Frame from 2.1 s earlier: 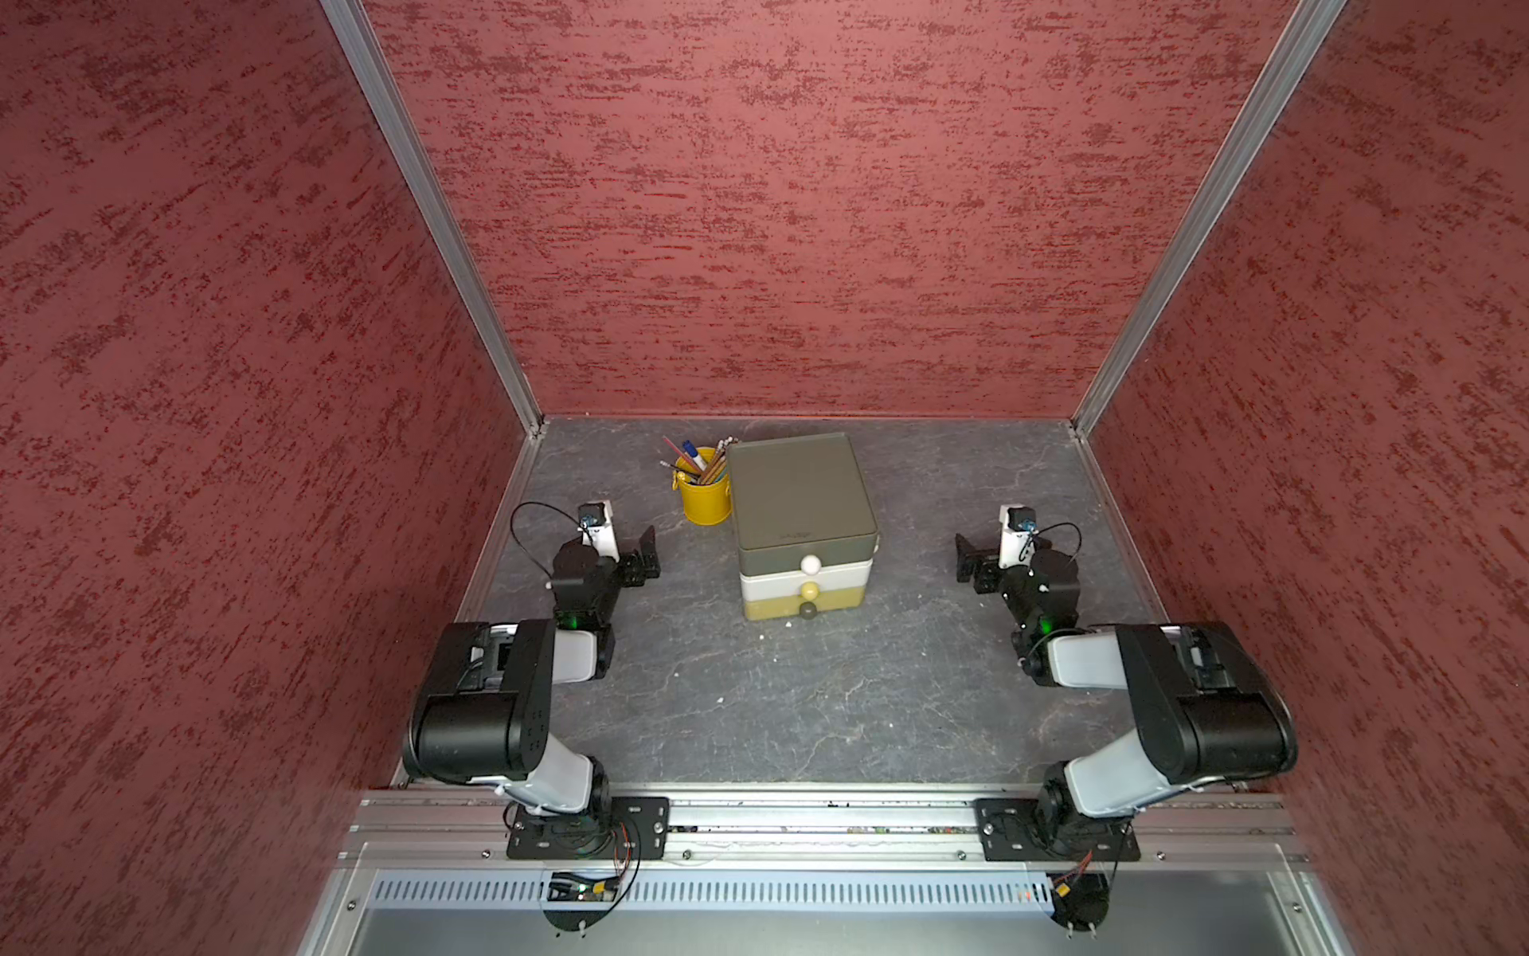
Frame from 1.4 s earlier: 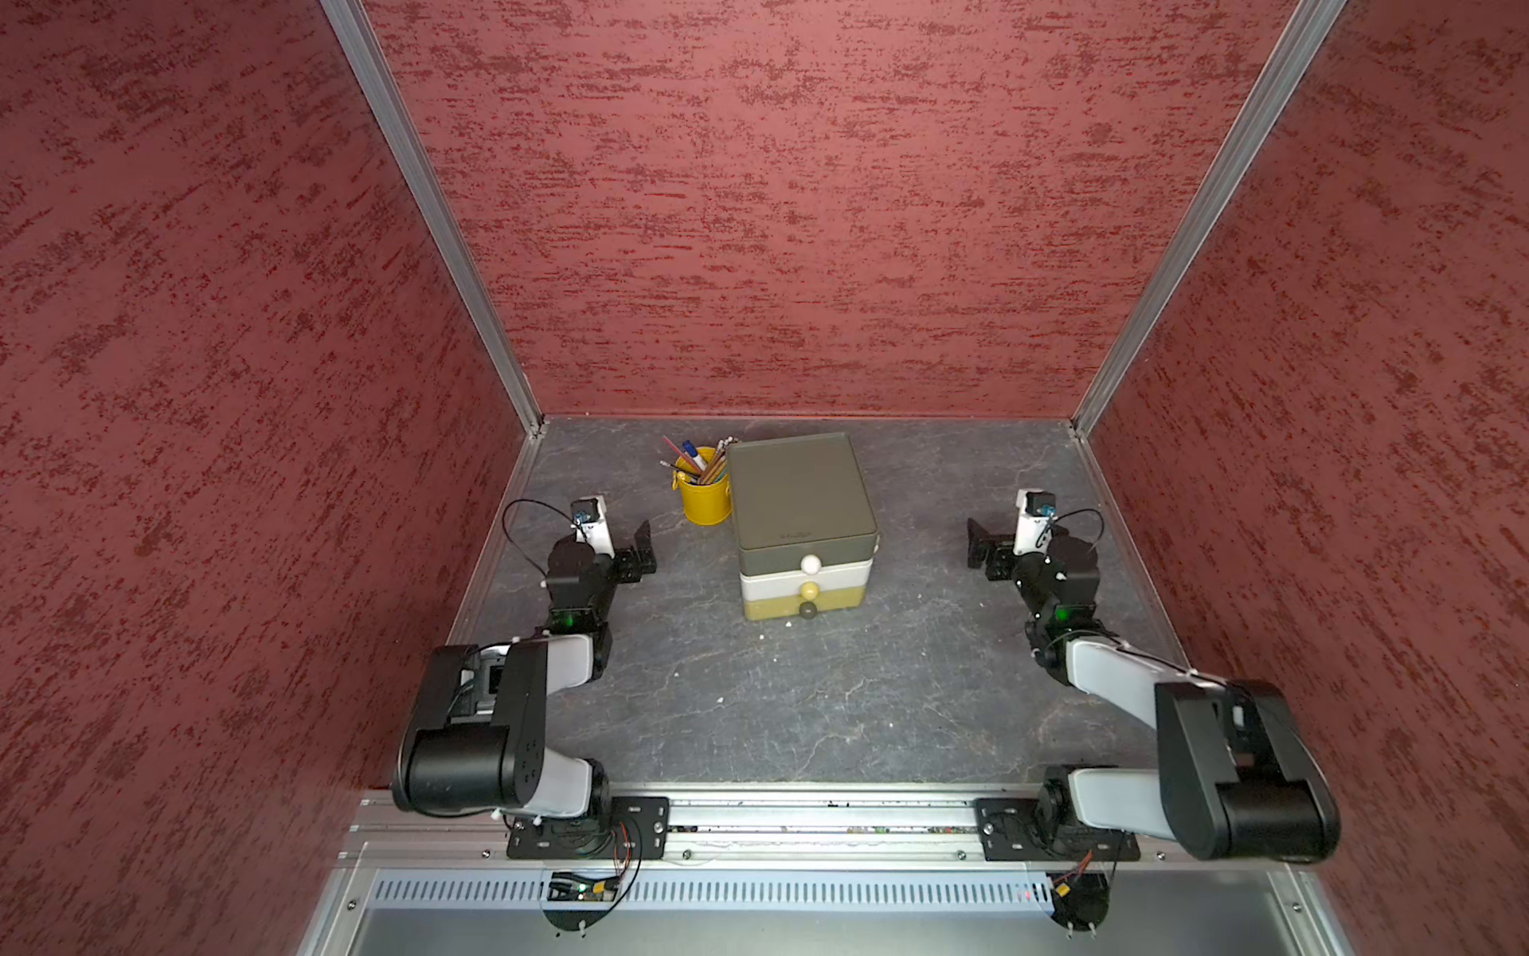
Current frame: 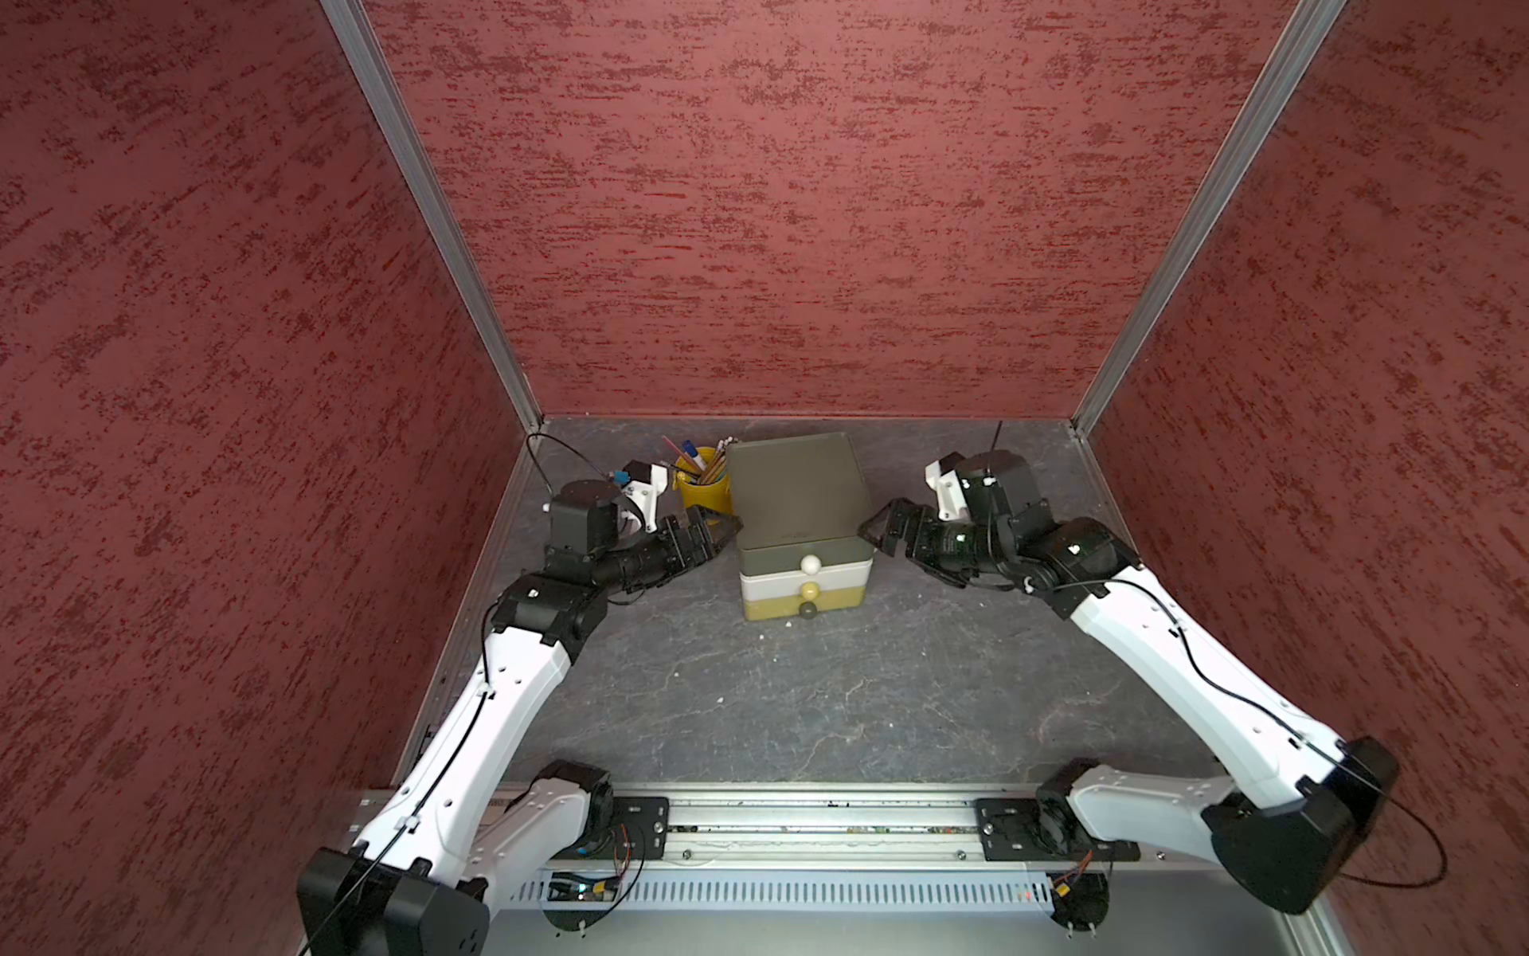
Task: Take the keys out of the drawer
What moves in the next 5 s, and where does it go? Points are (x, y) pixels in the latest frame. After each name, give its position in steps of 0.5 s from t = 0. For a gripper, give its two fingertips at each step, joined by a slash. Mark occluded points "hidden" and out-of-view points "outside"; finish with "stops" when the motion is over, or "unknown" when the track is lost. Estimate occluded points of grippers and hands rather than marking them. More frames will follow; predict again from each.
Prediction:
olive drawer with white knob: (800, 507) (800, 507) (810, 504) (822, 500) stops
robot's left gripper: (704, 544)/(741, 524) (732, 556)/(771, 538) (751, 550)/(794, 533) (769, 548)/(813, 534) (783, 556)/(827, 544) (787, 564)/(830, 553) (772, 553)/(815, 541) (801, 493)/(832, 482) (803, 522)/(826, 512) stops
robot's right gripper: (863, 530)/(911, 554) (867, 543)/(918, 570) (876, 541)/(929, 564) (875, 556)/(927, 579) (859, 535)/(903, 563) (846, 505)/(888, 533) (866, 506)/(908, 533) (869, 568)/(892, 591) (851, 551)/(868, 570) (846, 539)/(859, 554) (846, 544)/(852, 554)

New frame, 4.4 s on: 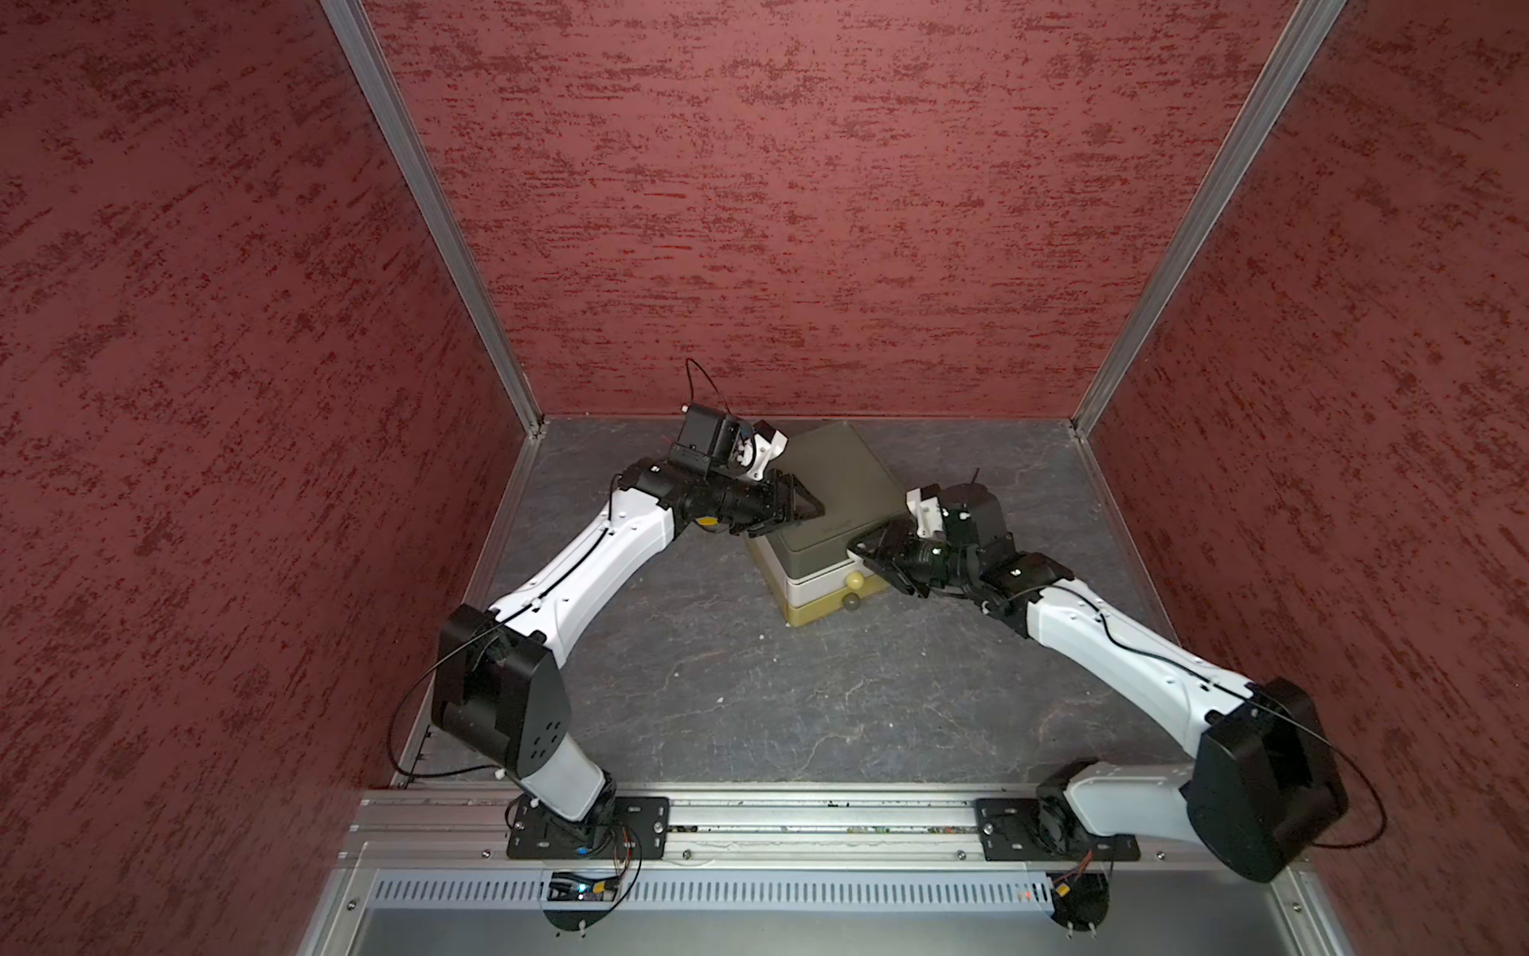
olive drawer with white knob: (834, 502) (834, 502) (836, 511) (855, 552) (874, 583) stops
key with red tag: hidden hidden hidden (874, 533) (889, 552) stops
key with red tag: hidden hidden hidden (851, 540) (867, 562) stops
robot's right gripper: (848, 544)/(862, 560) (845, 542)/(851, 552) (854, 555)/(860, 564) (888, 597)/(894, 606) (916, 628)/(922, 638) (915, 639)/(922, 648) (914, 645)/(920, 654) (918, 656)/(930, 671) (932, 640)/(950, 656) (890, 579)/(920, 587) (881, 576)/(908, 582)

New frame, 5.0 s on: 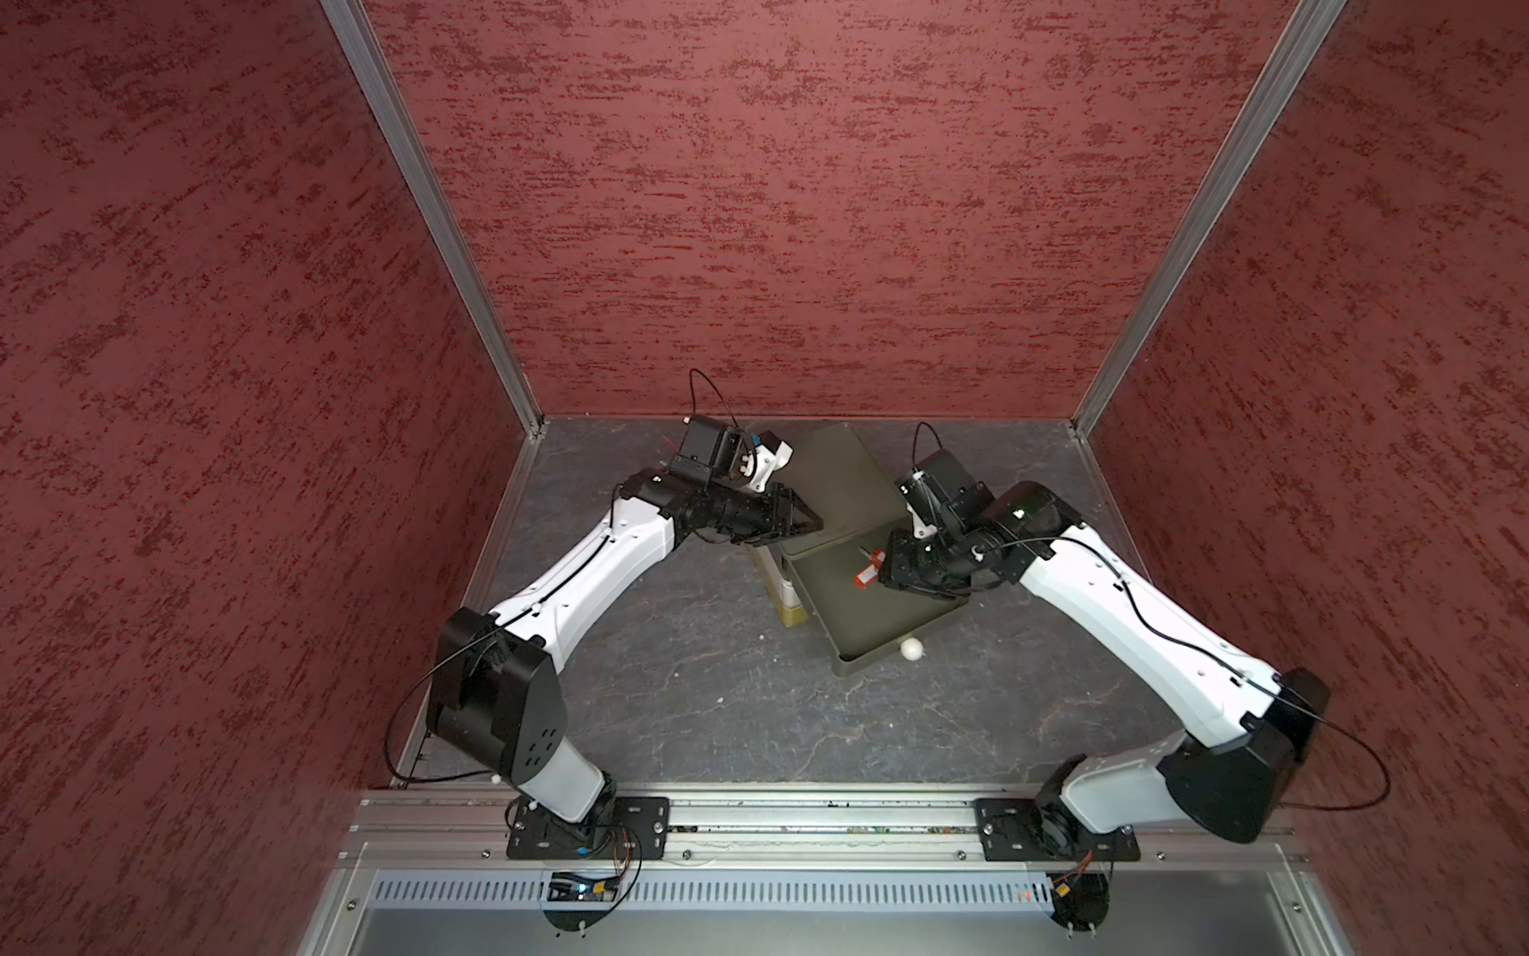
robot's right gripper: (881, 576)/(908, 582) (881, 572)/(908, 579) (884, 570)/(911, 577) (885, 573)/(908, 580) (889, 570)/(907, 576) (894, 569)/(901, 571) (900, 570)/(901, 570) (908, 553)/(909, 553) (939, 516)/(939, 516) (1004, 526)/(1004, 526) (986, 566)/(987, 567)

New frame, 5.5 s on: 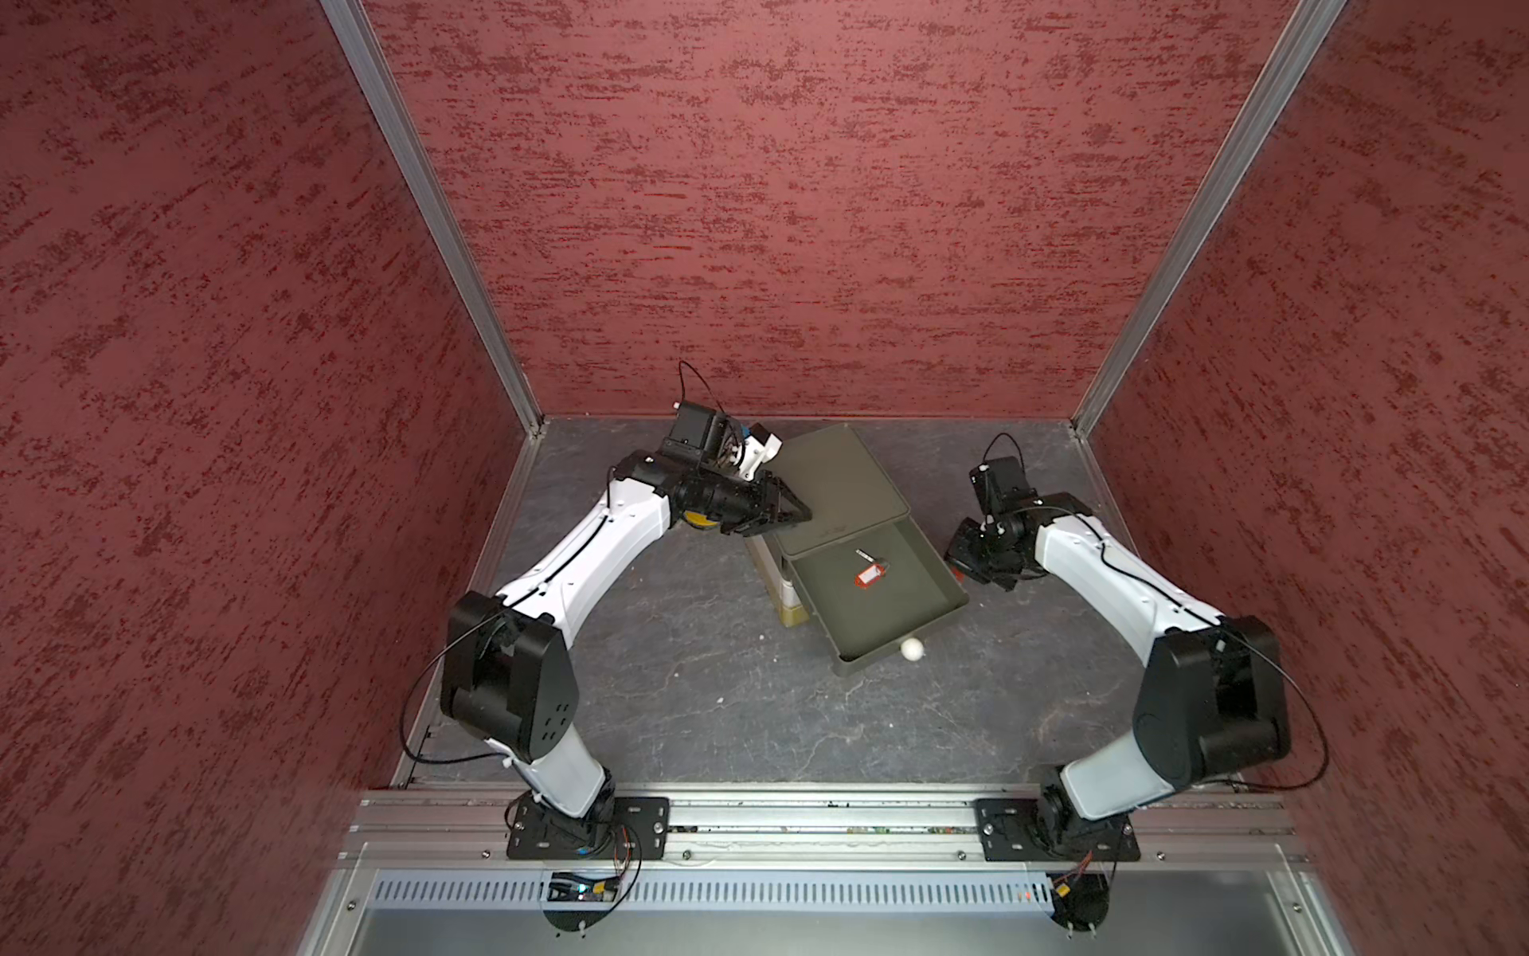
robot's right gripper: (963, 568)/(964, 568) (968, 586)/(969, 586) (967, 582)/(977, 588) (980, 556)/(996, 568) (955, 537)/(973, 551) (875, 549)/(901, 552) (872, 571)/(900, 570) (867, 572)/(892, 569) stops

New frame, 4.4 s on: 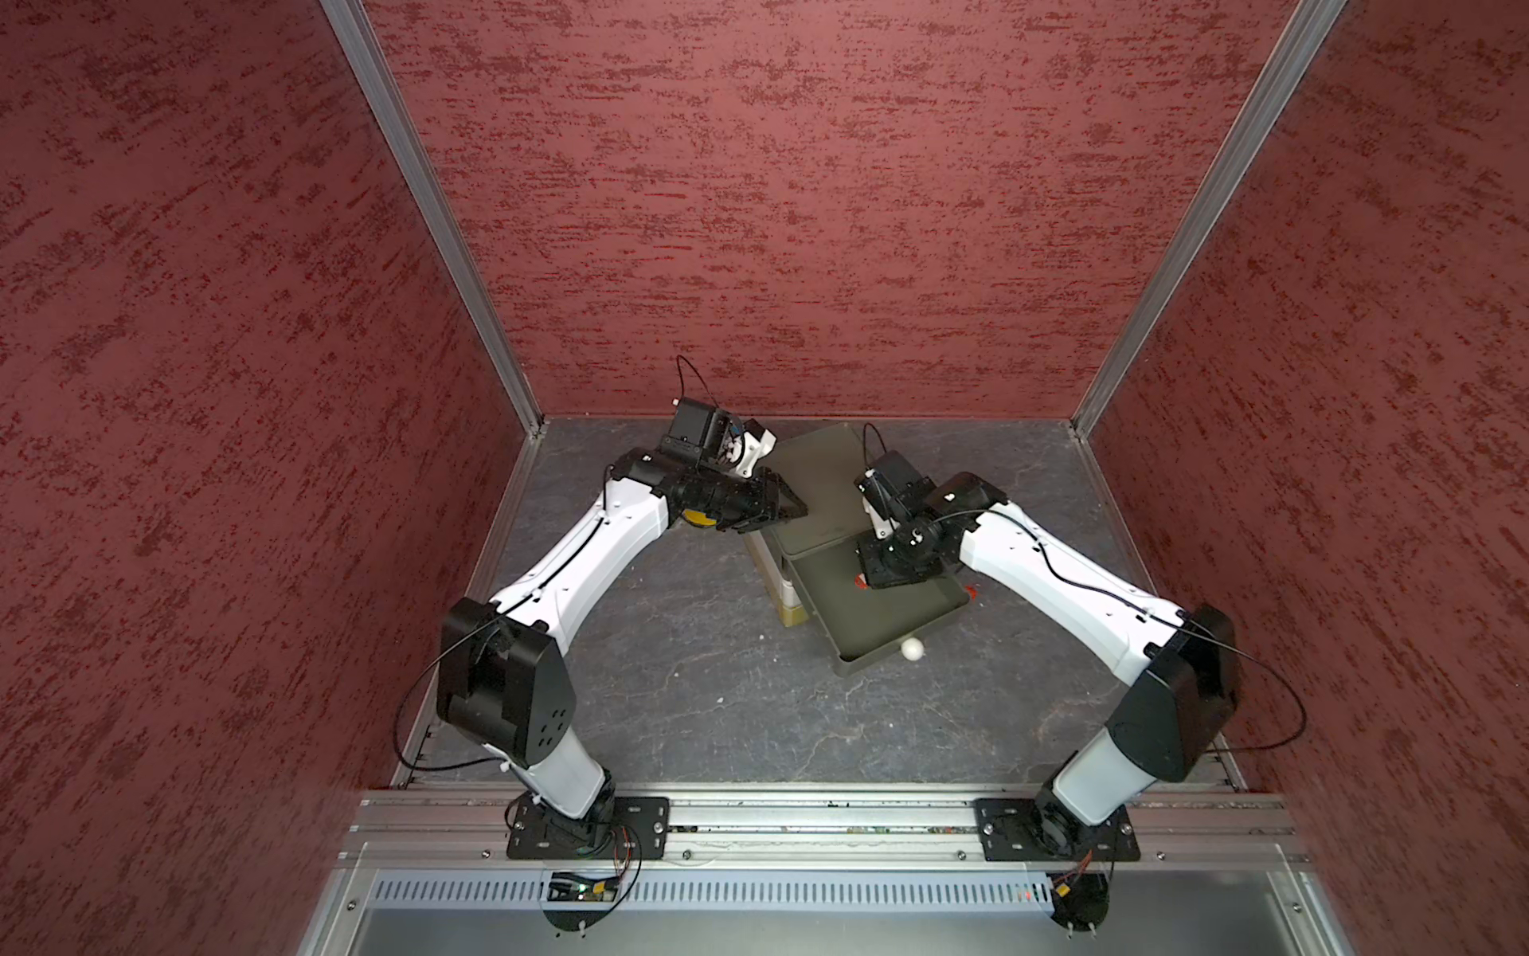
key with red tag: (867, 571) (867, 571) (866, 571) (874, 567) (894, 548) (949, 534) (978, 566) (984, 586) (984, 602) (987, 612) (979, 617)
robot's left gripper: (789, 515)/(806, 510) (788, 515)/(805, 509) (789, 515)/(805, 508) (790, 514)/(806, 508) (790, 512)/(806, 505) (794, 491)/(809, 483) (811, 504)/(828, 498) (812, 512)/(829, 506) (813, 512)/(830, 507) (813, 516)/(830, 511) (828, 514)/(848, 512)
robot's right gripper: (869, 576)/(887, 573) (872, 572)/(886, 570) (878, 565)/(879, 565) (892, 562)/(893, 561) (913, 540)/(914, 540) (968, 530)/(969, 531) (1005, 566)/(1005, 567) (1008, 584)/(1009, 584) (1007, 600)/(1007, 601) (1001, 610)/(1002, 611) (996, 616)/(996, 616)

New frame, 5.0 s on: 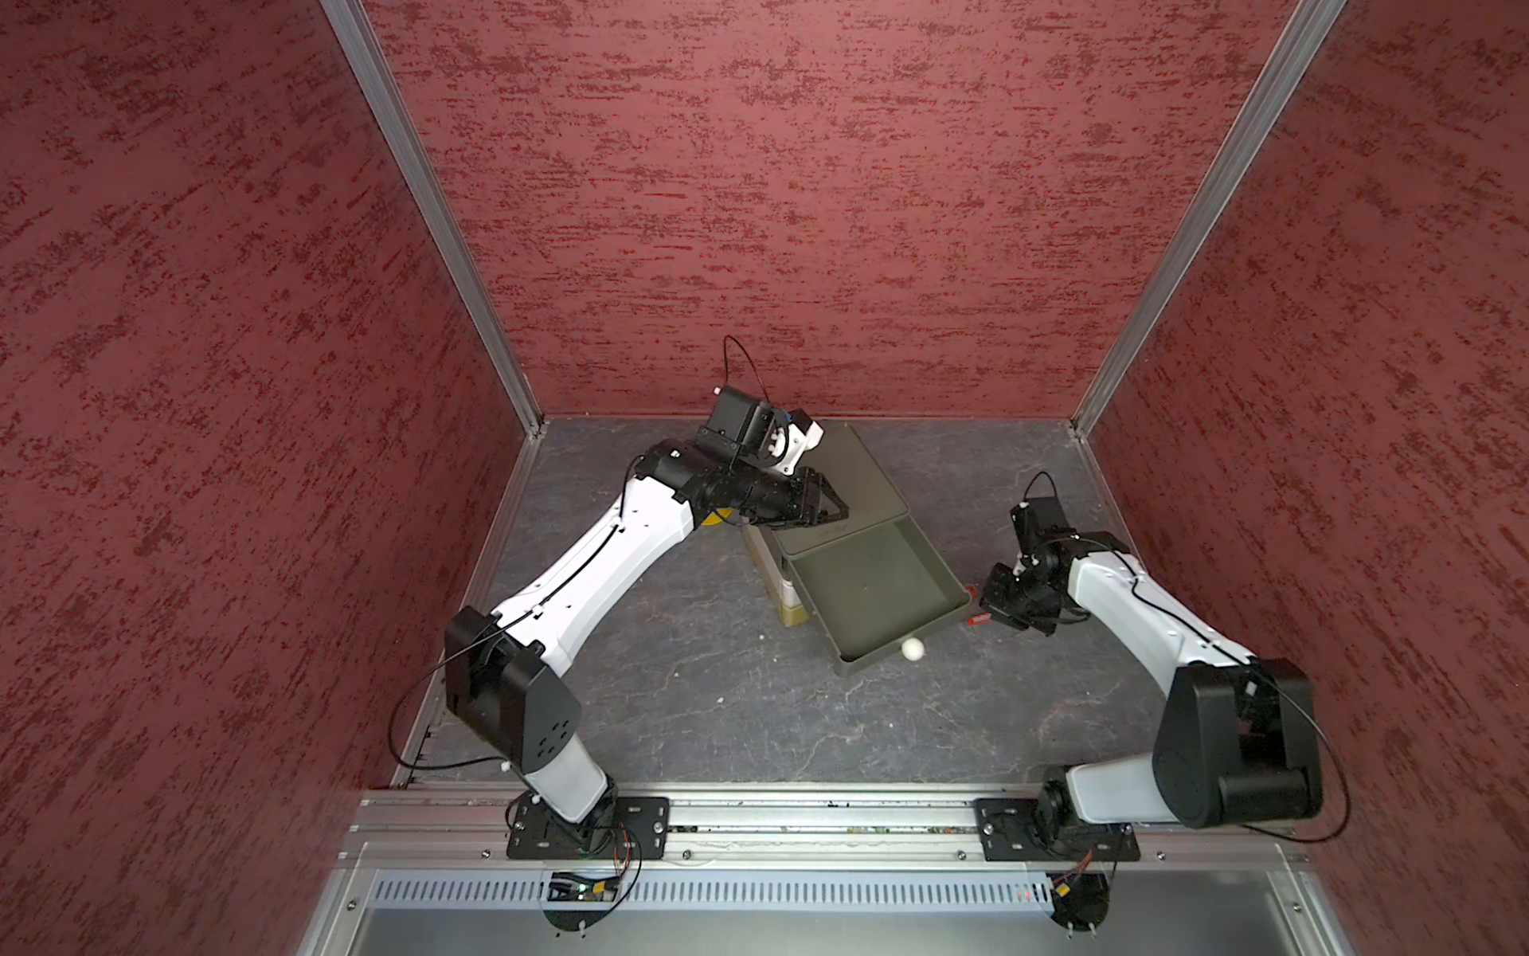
robot's left gripper: (828, 514)/(848, 512) (819, 518)/(840, 516) (818, 518)/(839, 517) (818, 520)/(839, 518) (818, 519)/(839, 517) (810, 511)/(841, 508) (808, 512)/(839, 508) (802, 505)/(832, 501) (793, 495)/(822, 487) (802, 496)/(830, 486) (804, 501)/(832, 492)
robot's right gripper: (996, 616)/(996, 616) (990, 619)/(991, 619) (987, 616)/(988, 616) (980, 611)/(993, 617) (978, 596)/(1002, 607) (980, 576)/(1009, 592) (974, 542)/(998, 563) (964, 511)/(978, 533) (943, 562)/(955, 584) (909, 640)/(931, 660) (903, 643)/(918, 660)

